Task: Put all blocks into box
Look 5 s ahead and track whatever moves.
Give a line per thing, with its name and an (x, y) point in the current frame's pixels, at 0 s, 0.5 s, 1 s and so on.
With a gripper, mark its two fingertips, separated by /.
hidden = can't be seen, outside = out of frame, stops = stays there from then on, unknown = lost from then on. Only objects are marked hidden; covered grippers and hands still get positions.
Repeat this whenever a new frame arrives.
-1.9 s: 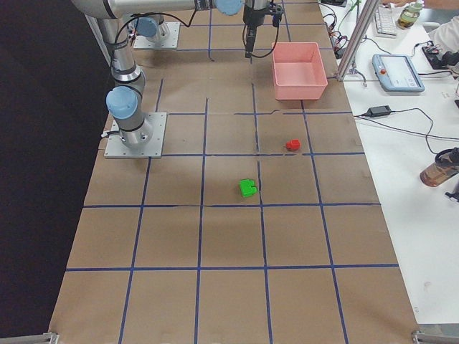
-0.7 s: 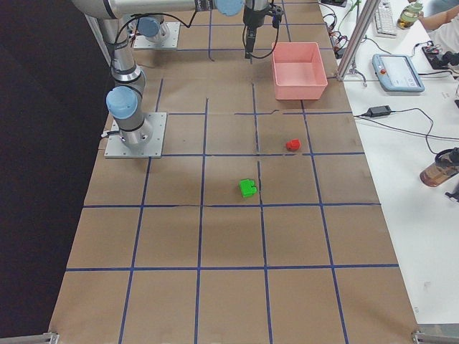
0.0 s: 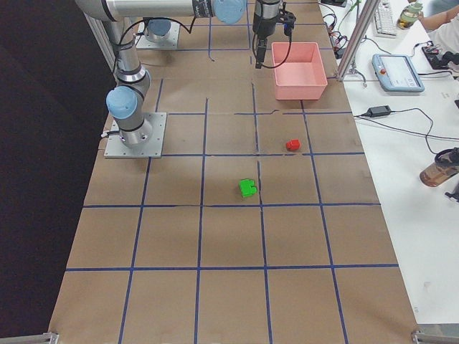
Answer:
green block: (247, 188) (247, 188) (247, 188) (247, 188) (247, 188) (247, 188) (248, 187) (248, 187) (257, 171) (270, 147) (275, 121)
yellow block: hidden hidden (230, 10) (230, 10) (230, 10) (231, 10) (233, 7) (236, 3) (251, 5) (273, 10) hidden
robot's left gripper: outside outside outside outside/(233, 5) (230, 5)/(234, 12) (229, 7)/(233, 14) (229, 9)/(232, 14) (233, 5)/(235, 10) (248, 2)/(249, 6) (272, 9)/(271, 14) (286, 32)/(282, 37)
robot's right gripper: (259, 53)/(258, 68) (266, 80)/(268, 98) (265, 118)/(272, 138) (256, 149)/(262, 169) (251, 169)/(256, 188) (249, 177)/(254, 196) (248, 178)/(253, 197) (249, 182)/(252, 195) (258, 175)/(261, 189) (273, 142)/(276, 156) (282, 113)/(284, 126)

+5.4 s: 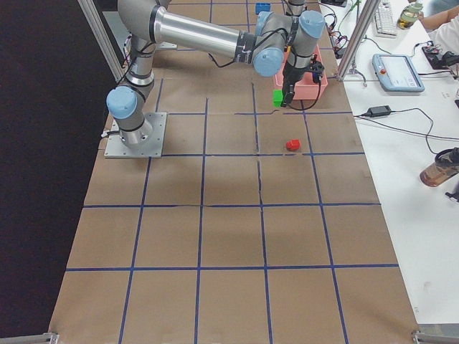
green block: (279, 98) (278, 91) (286, 79) (295, 66) hidden hidden hidden hidden hidden hidden hidden
blue block: (263, 9) (263, 9) (263, 9) (263, 9) (263, 9) (263, 9) hidden hidden hidden (288, 18) hidden
robot's left gripper: (289, 45)/(285, 50) (288, 37)/(282, 46) (281, 15)/(277, 25) outside outside outside/(267, 5) (263, 4)/(263, 11) (263, 6)/(263, 9) outside (279, 8)/(281, 9) (293, 32)/(297, 33)
robot's right gripper: (283, 95)/(283, 106) (283, 87)/(282, 98) (287, 71)/(286, 81) (299, 62)/(298, 71) (302, 63)/(300, 76) (305, 61)/(303, 75) (309, 80)/(310, 94) (306, 109)/(310, 124) (296, 131)/(301, 146) (291, 137)/(294, 150) (292, 141)/(293, 147)

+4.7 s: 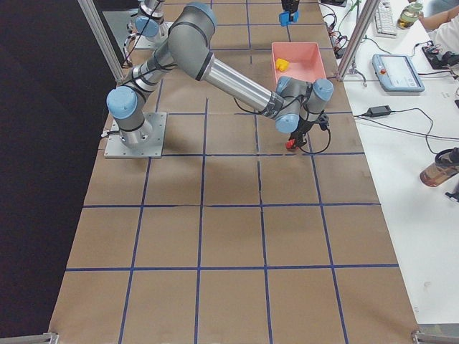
red block: (293, 145) (298, 135) (302, 121) (301, 91) (299, 74) (297, 71) (295, 72) (293, 82) stops
blue block: (288, 18) hidden hidden hidden (304, 76) stops
robot's left gripper: (287, 19)/(290, 21) (296, 41)/(300, 42) (291, 39)/(299, 41) (279, 14)/(287, 21) outside outside stops
robot's right gripper: (290, 139)/(293, 149) (295, 139)/(297, 145) (304, 120)/(306, 126) (305, 90)/(306, 96) (300, 70)/(300, 74) (299, 66)/(297, 75) (299, 59)/(295, 72) (293, 61)/(294, 75) (294, 57)/(300, 70) (291, 56)/(296, 69) (270, 47)/(272, 61)

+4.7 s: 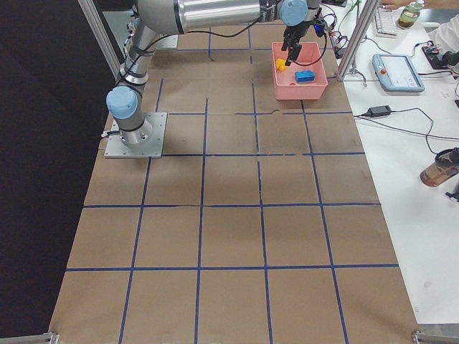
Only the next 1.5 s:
robot's right gripper: (283, 53)/(287, 66) (257, 45)/(259, 59) (251, 47)/(252, 61) (252, 46)/(253, 60)

